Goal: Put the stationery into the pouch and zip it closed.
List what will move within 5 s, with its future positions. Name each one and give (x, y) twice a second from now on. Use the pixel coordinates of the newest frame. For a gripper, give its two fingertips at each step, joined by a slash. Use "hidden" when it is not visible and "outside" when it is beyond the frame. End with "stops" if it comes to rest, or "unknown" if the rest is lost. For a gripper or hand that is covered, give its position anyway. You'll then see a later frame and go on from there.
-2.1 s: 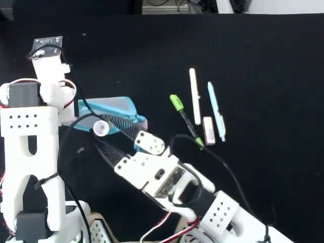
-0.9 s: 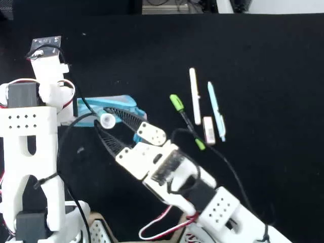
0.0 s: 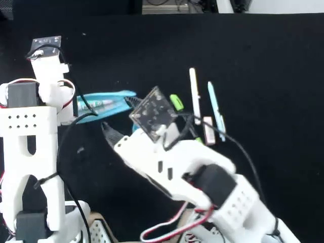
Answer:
right gripper: (103, 123)/(125, 98) (188, 84)/(212, 79) (198, 106)/(220, 103) (204, 122)/(222, 120) (205, 126)/(218, 124) (214, 126)/(226, 125) (231, 130)/(243, 131) (248, 134)/(260, 138) (256, 136)/(267, 140) (256, 133)/(268, 137) (239, 114)/(251, 114)

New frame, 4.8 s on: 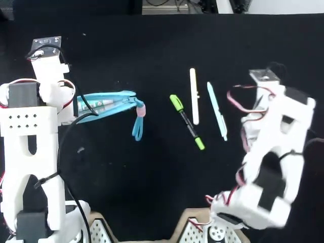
pink eraser: hidden hidden (141, 100) (110, 100) (109, 101) (106, 103) (100, 105) (96, 106) stops
right gripper: (254, 129)/(266, 132) (206, 98)/(220, 94) (131, 95)/(145, 86) (100, 99)/(111, 87) (98, 100)/(109, 89) (106, 98)/(119, 87) (128, 90)/(144, 77) (158, 83)/(179, 71) (208, 82)/(232, 80) (209, 91)/(229, 90) (208, 93)/(222, 91)

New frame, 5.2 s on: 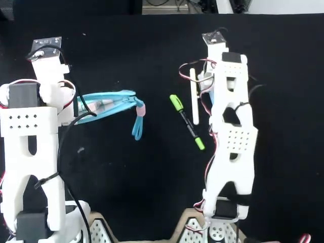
light blue pen: (217, 111) (222, 105) (227, 109) (234, 129) (231, 144) hidden (235, 155) (259, 166) hidden hidden (262, 165)
right gripper: (208, 93)/(220, 91) (212, 84)/(220, 82) (219, 96)/(227, 95) (226, 117)/(233, 114) (223, 135)/(230, 131) (223, 139)/(230, 134) (225, 143)/(232, 138) (250, 148)/(258, 146) (255, 150)/(263, 148) (257, 146)/(265, 144) (249, 139)/(258, 136)

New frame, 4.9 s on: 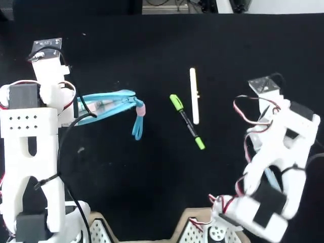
light blue pen: (267, 170) (243, 147) (194, 119) (144, 101) (116, 97) (118, 96) (114, 97) (113, 95) (114, 90) (106, 90) (102, 101)
right gripper: (254, 144)/(262, 141) (232, 120)/(242, 117) (187, 98)/(200, 95) (138, 85)/(152, 79) (111, 86)/(125, 78) (116, 86)/(132, 78) (107, 85)/(119, 77) (106, 81)/(119, 74) (110, 77)/(125, 70) (99, 81)/(111, 74) (101, 100)/(116, 88)

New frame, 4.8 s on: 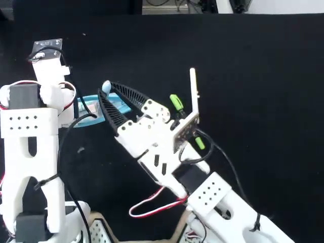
light blue pen: (106, 96) (96, 109) stops
green and black highlighter: (187, 122) (187, 122) (187, 122) (187, 122) (187, 122) (189, 121) (230, 121) hidden hidden (255, 151) (257, 159)
right gripper: (99, 90)/(110, 83) (103, 115)/(125, 95) (172, 93)/(194, 86) (192, 92)/(213, 89) (181, 106)/(197, 101) (179, 109)/(187, 105) (220, 108)/(228, 104) (241, 130)/(250, 128) (242, 132)/(251, 131) (242, 135)/(251, 133) (242, 138)/(252, 137)

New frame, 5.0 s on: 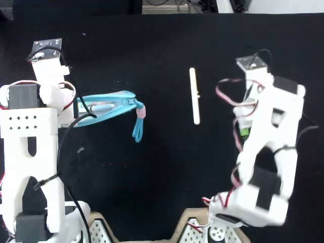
green and black highlighter: (257, 159) (209, 123) (157, 114) (124, 104) (108, 106) (97, 111) (98, 109) (99, 107) stops
white pen: (194, 96) (194, 96) (194, 96) (194, 96) (194, 96) (194, 96) (194, 96) (194, 96) (194, 96) (194, 97) (205, 102)
right gripper: (242, 138)/(252, 137) (203, 95)/(217, 91) (154, 100)/(167, 89) (122, 98)/(134, 85) (105, 105)/(115, 91) (100, 115)/(111, 102) (138, 105)/(153, 96) (176, 94)/(196, 89) (189, 93)/(209, 90) (190, 98)/(198, 97) (200, 103)/(208, 101)

